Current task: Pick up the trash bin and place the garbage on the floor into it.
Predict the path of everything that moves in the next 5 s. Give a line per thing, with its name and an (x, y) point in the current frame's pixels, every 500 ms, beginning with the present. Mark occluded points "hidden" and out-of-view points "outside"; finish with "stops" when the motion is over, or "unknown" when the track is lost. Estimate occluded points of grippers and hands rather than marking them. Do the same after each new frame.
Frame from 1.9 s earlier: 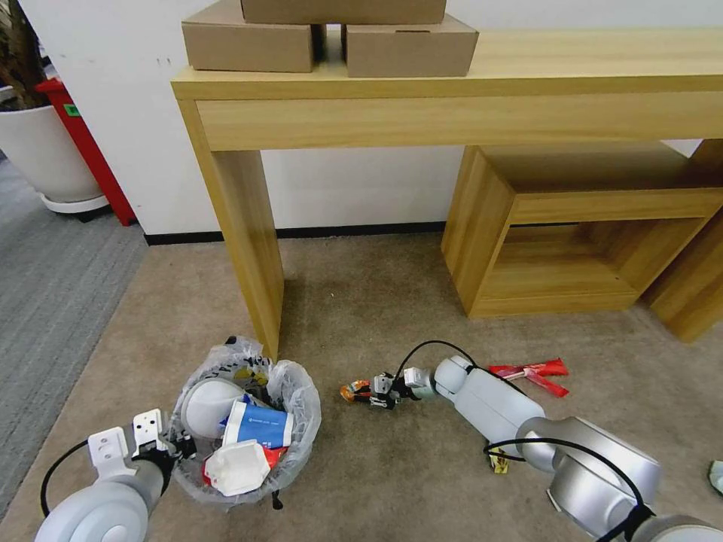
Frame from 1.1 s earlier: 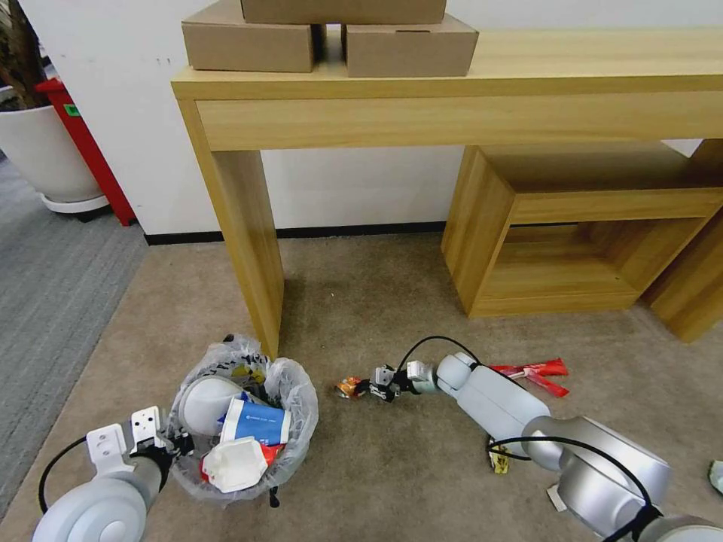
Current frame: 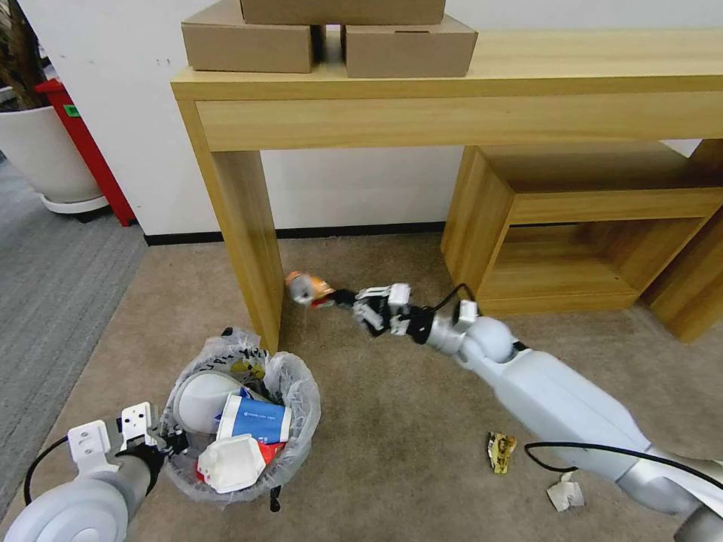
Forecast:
trash bin with plastic liner: (242, 418) (238, 414) (235, 416) (236, 416) (238, 419) (238, 419) (239, 420) (240, 421) (244, 418) (252, 419) (260, 417)
orange snack wrapper: (308, 290) (212, 351) (230, 379) (236, 397) (252, 411) (251, 413) (257, 413) (263, 412) (267, 409) (275, 411) (283, 410)
robot's left gripper: (178, 429) (176, 427) (173, 428) (174, 428) (175, 430) (176, 432) (176, 434) (175, 434) (179, 426) (183, 430) (195, 417)
robot's right gripper: (330, 300) (242, 352) (263, 378) (267, 392) (281, 407) (278, 408) (274, 396) (291, 331) (383, 281) (481, 298) (568, 340)

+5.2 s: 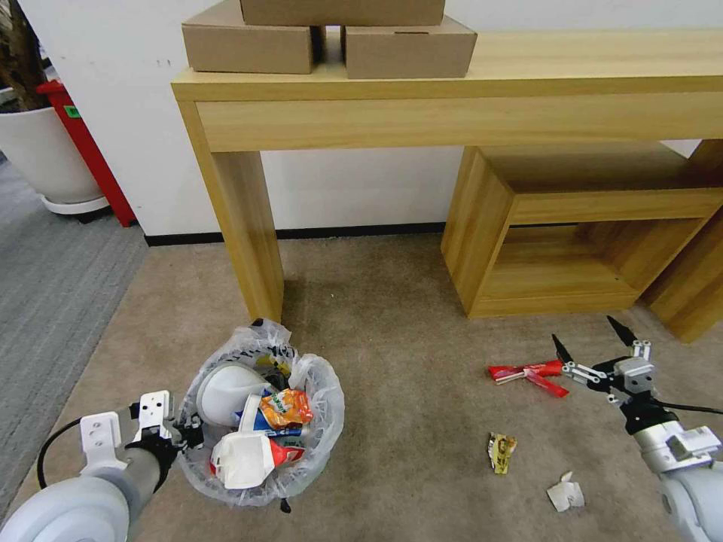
trash bin with plastic liner: (263, 416) (263, 419) (263, 419) (263, 419) (263, 419) (261, 421) (250, 425) stops
orange snack wrapper: (286, 408) (286, 412) (286, 412) (286, 412) (286, 412) (284, 414) (274, 416) stops
yellow snack wrapper: (500, 452) (500, 452) (461, 435) (419, 419) (369, 411) (368, 411) (367, 411) (367, 414) (367, 429) (367, 432) (368, 435)
crumpled white paper: (565, 492) (565, 492) (523, 463) (479, 436) (428, 414) (426, 413) (426, 413) (426, 416) (428, 431) (428, 435) (429, 437)
robot's left gripper: (197, 417) (198, 422) (197, 423) (198, 423) (198, 425) (196, 427) (182, 432) stops
robot's right gripper: (590, 336) (589, 344) (578, 348) (577, 346) (578, 345) (564, 347) (551, 346) (531, 347) (522, 346) (522, 344) (516, 349)

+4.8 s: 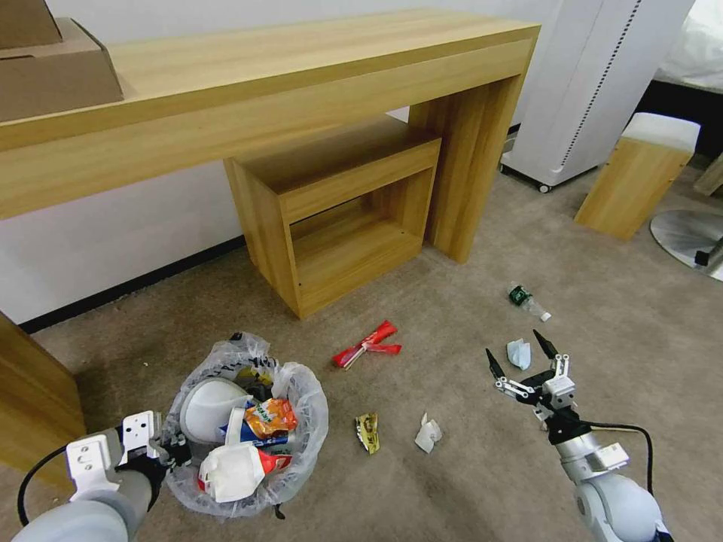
trash bin with plastic liner: (246, 427) (245, 425) (226, 423) (208, 421) (196, 430) (195, 438) (197, 443) (198, 446) (200, 447) stops
orange snack wrapper: (271, 418) (270, 414) (251, 410) (232, 405) (221, 413) (220, 421) (222, 426) (223, 429) (225, 430) stops
robot's left gripper: (180, 436) (180, 433) (168, 430) (135, 433) (127, 447) (129, 458) (131, 463) (131, 466) (133, 467) stops
robot's right gripper: (516, 350) (519, 347) (538, 318) (467, 286) (400, 321) (405, 391) (392, 413) (376, 427) (374, 434) stops

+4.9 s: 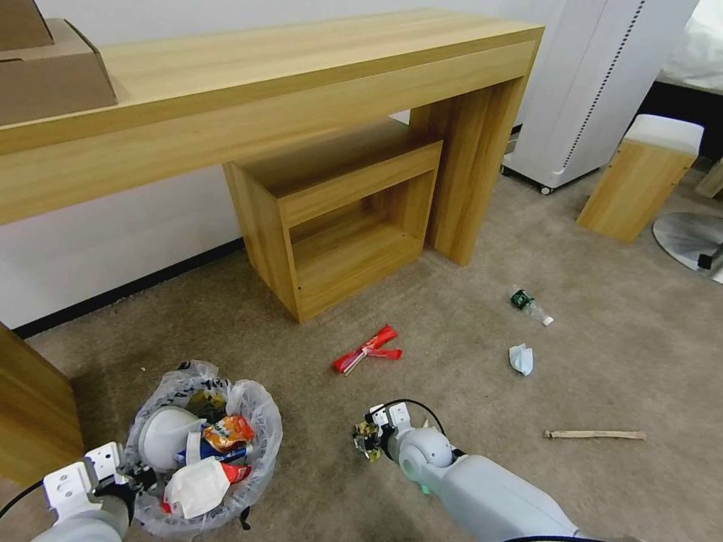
trash bin with plastic liner: (204, 449) (207, 447) (211, 448) (214, 449) (214, 446) (212, 450) (213, 453) (217, 454) (223, 451) (225, 449) (230, 452)
orange snack wrapper: (228, 432) (230, 430) (236, 431) (240, 433) (241, 431) (239, 435) (240, 436) (244, 437) (250, 434) (252, 434) (257, 437)
yellow snack wrapper: (367, 440) (381, 432) (399, 408) (342, 317) (241, 337) (206, 396) (220, 401) (229, 403) (235, 400) (238, 399) (244, 402)
robot's left gripper: (138, 468) (140, 465) (145, 466) (148, 467) (147, 462) (144, 468) (145, 472) (149, 472) (155, 468) (157, 465) (163, 468)
robot's right gripper: (368, 431) (381, 423) (398, 396) (342, 296) (232, 346) (214, 401) (222, 412) (249, 364) (339, 304) (431, 285) (491, 324)

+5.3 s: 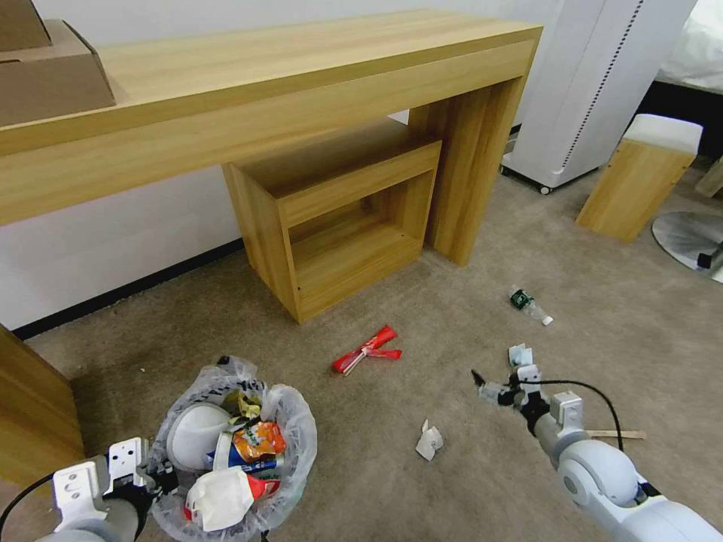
yellow snack wrapper: (247, 406) (247, 412) (247, 415) (246, 418) (245, 420) (245, 420) (245, 421) (244, 422) (245, 417) (247, 410) (247, 408)
crumpled white paper: (429, 440) (429, 440) (429, 440) (429, 440) (429, 440) (429, 440) (431, 443) (431, 431) (390, 381) (322, 355) (263, 400)
robot's left gripper: (167, 464) (167, 469) (165, 473) (166, 478) (165, 478) (166, 478) (165, 478) (164, 479) (161, 475) (163, 466) (162, 467)
robot's right gripper: (495, 375) (475, 411) (452, 424) (432, 430) (431, 439) (431, 443) (437, 443) (435, 433) (398, 335) (334, 346) (267, 401)

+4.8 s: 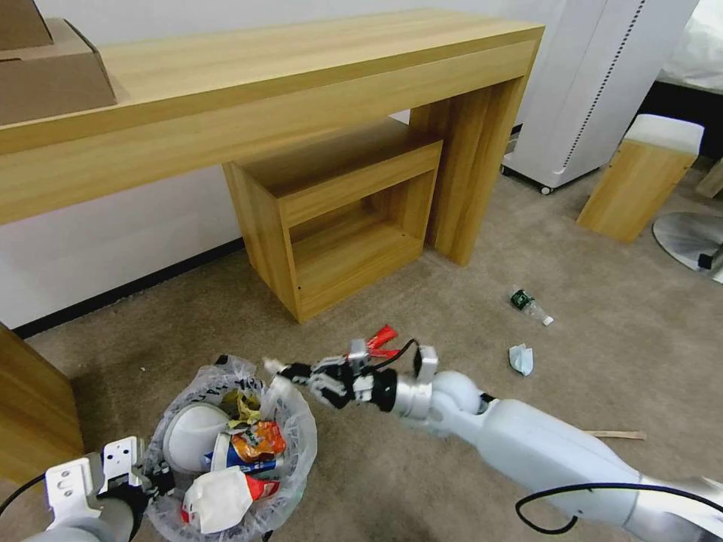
trash bin with plastic liner: (232, 454) (232, 454) (232, 456) (232, 457) (234, 455) (241, 451) (249, 446) stops
orange snack wrapper: (259, 440) (258, 442) (258, 445) (258, 446) (260, 444) (267, 439) (273, 435) (275, 436) (276, 438) stops
yellow snack wrapper: (247, 408) (247, 409) (246, 411) (246, 413) (249, 410) (256, 406) (263, 402) (264, 403) stops
crumpled white paper: (278, 377) (248, 423) (243, 426) (234, 424) (233, 420) (241, 414) (249, 408) (250, 409) stops
robot's left gripper: (162, 466) (163, 469) (161, 472) (162, 474) (162, 471) (166, 457) (181, 453) stops
robot's right gripper: (285, 376) (256, 417) (256, 413) (260, 403) (286, 346) (412, 288) (492, 316) (497, 335) (487, 343) (479, 339) (475, 337)

